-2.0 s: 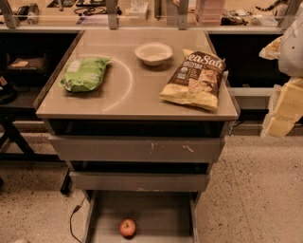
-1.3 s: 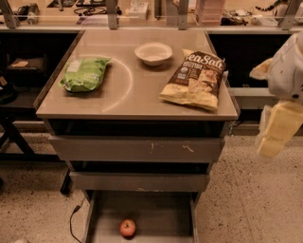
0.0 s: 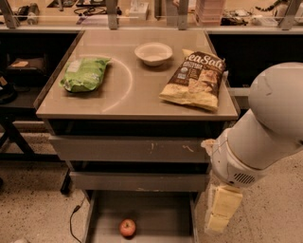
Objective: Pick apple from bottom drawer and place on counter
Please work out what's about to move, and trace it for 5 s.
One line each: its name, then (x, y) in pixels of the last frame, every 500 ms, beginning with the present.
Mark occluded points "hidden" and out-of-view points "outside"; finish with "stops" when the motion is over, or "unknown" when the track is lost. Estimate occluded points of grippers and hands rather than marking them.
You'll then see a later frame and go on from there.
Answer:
robot gripper: (212, 233) (191, 241) (178, 241) (171, 241) (168, 241) (166, 241) (165, 241) (160, 241) (155, 241) (155, 241) (147, 241)

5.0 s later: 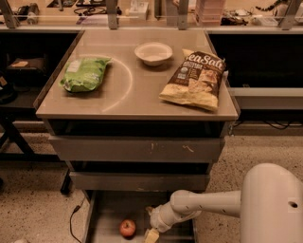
robot gripper: (147, 241) (144, 241) (139, 241) (135, 241) (132, 241) stops

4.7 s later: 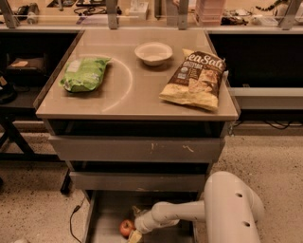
red apple: (127, 228) (127, 229) (127, 229) (127, 228) (127, 228) (128, 229) (130, 229) (131, 230) (131, 228) (129, 224) (128, 221)
robot gripper: (130, 241) (130, 241) (128, 241) (126, 240) (124, 238) (124, 239) (125, 240) (126, 241) (125, 240) (124, 237) (122, 235)

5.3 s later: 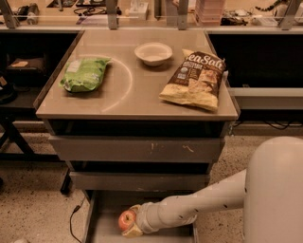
red apple: (128, 220) (125, 217) (122, 215) (121, 213) (119, 206) (114, 198) (111, 186) (111, 182) (110, 171) (109, 160) (108, 149)
robot gripper: (122, 233) (119, 232) (116, 230) (116, 228) (113, 222) (109, 214) (106, 202) (105, 199) (103, 187) (102, 177) (101, 166)

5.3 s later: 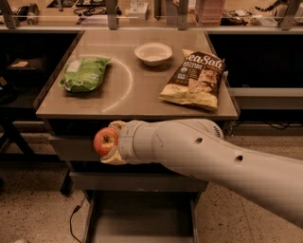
red apple: (107, 142) (109, 124) (110, 109) (113, 97) (117, 88) (121, 79) (126, 76) (130, 78) (130, 78) (130, 78) (134, 78)
robot gripper: (101, 159) (102, 142) (103, 126) (106, 114) (111, 104) (116, 94) (122, 91) (125, 92) (125, 92) (125, 94) (126, 103)

